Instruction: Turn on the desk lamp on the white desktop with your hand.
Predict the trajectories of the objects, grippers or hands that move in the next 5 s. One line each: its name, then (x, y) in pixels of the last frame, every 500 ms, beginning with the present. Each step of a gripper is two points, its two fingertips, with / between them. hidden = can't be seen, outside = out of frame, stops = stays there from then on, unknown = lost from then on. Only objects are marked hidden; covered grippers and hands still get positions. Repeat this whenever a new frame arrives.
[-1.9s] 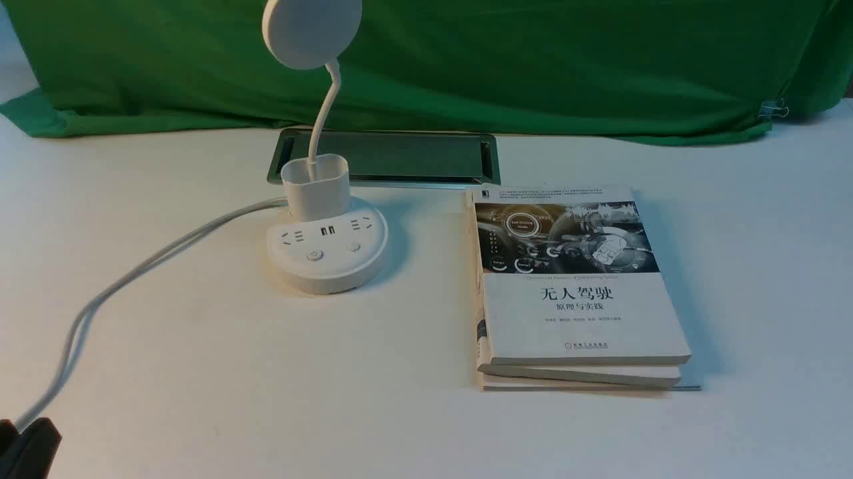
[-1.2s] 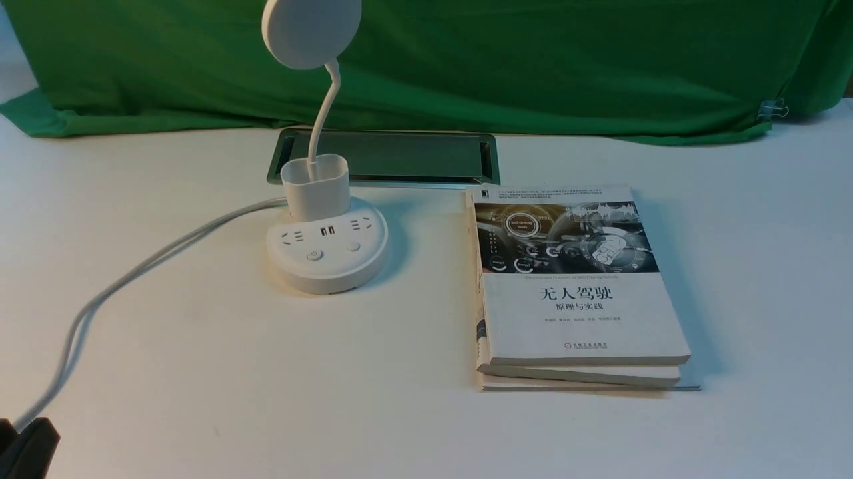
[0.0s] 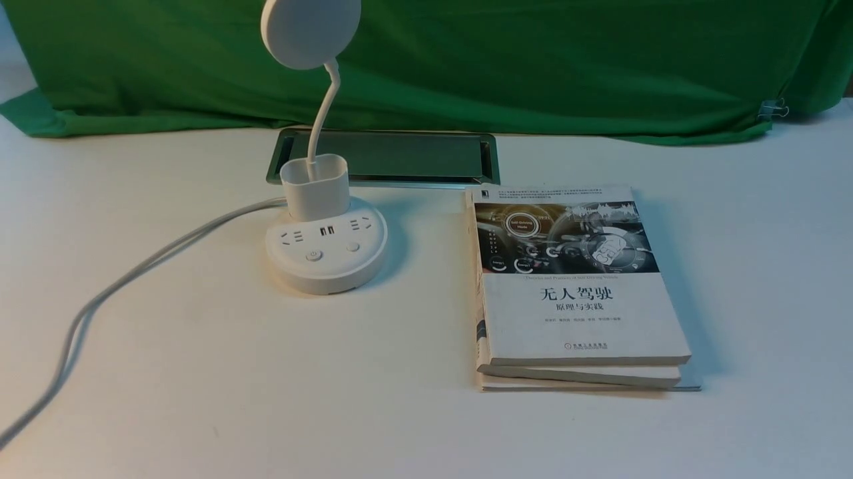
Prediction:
robot's left gripper: outside outside (202, 359)/(203, 359) (377, 384)/(377, 384) (396, 263)/(396, 263) (382, 250)/(382, 250) (381, 251)/(381, 251) (380, 249)/(381, 249) (386, 250)/(387, 250) (371, 244)/(372, 244) (368, 245)/(369, 245)

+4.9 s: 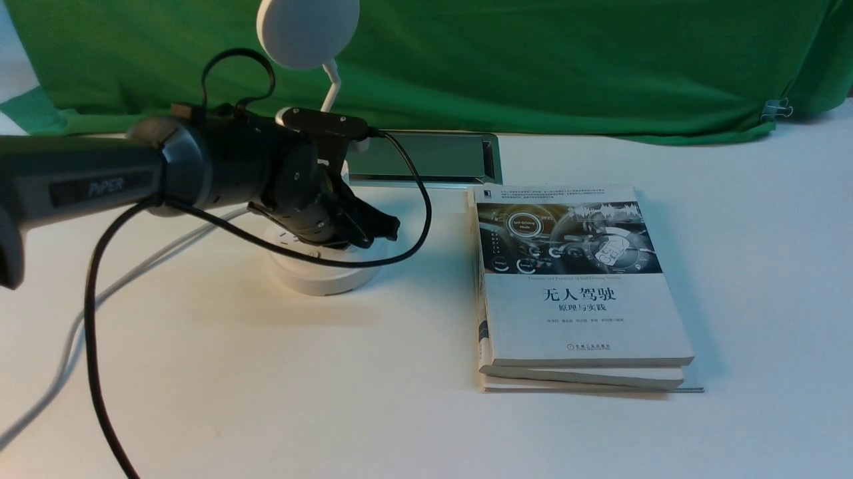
robot's left gripper: (366, 244)/(367, 245) (371, 247)/(371, 248) (375, 249)/(376, 249) (371, 249)/(371, 249) (371, 258)/(371, 258) (375, 230)/(375, 230) (392, 286)/(393, 286) (355, 333)/(355, 333) (143, 327)/(144, 327) (41, 384)/(42, 385) outside

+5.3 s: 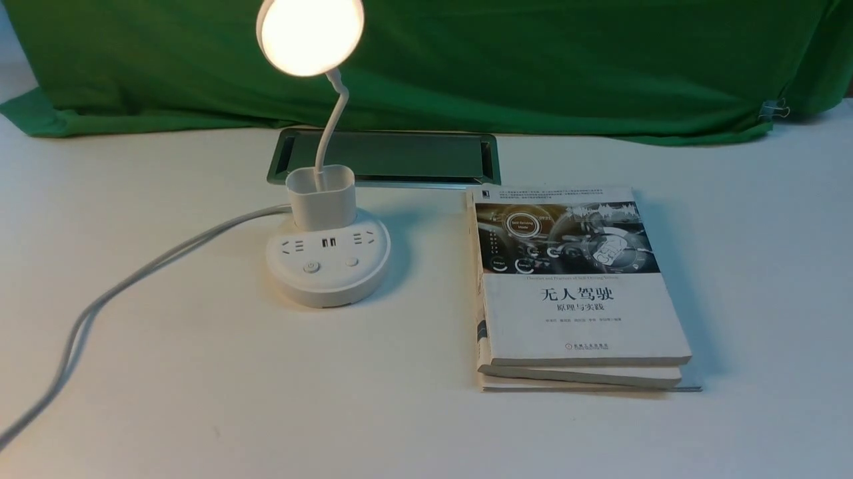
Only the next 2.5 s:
robot's left gripper: outside (1, 429)/(2, 429) stops

